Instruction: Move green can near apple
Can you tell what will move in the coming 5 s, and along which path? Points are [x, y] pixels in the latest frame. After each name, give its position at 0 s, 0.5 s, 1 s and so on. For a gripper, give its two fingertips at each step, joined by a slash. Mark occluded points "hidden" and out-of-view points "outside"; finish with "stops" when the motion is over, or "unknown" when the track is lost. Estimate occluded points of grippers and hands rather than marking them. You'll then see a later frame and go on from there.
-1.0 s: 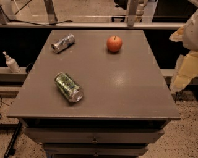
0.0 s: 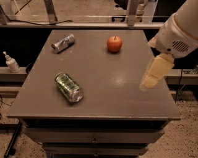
green can: [69, 87] [69, 87] [69, 87] [69, 87] [69, 87] [69, 87] [69, 85] [73, 81] [87, 76] [91, 73] [103, 62]
robot gripper: [143, 88]/[149, 44] [116, 93]/[128, 51] [89, 98]/[107, 57] [72, 103]/[91, 63] [60, 107]/[80, 70] [57, 108]/[77, 73] [61, 101]/[76, 75] [72, 91]/[81, 74] [88, 85]/[94, 69] [91, 81]/[98, 66] [104, 71]/[111, 55]

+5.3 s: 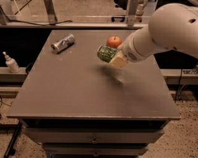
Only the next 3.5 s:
green can: [111, 56] [117, 57] [115, 58] [111, 58] stops
robot gripper: [113, 64]/[119, 48] [119, 65]/[124, 50] [117, 65]/[121, 51] [113, 65]/[116, 51] [113, 65]/[116, 50] [113, 66]/[116, 50] [113, 71]/[121, 45] [117, 67]/[128, 34]

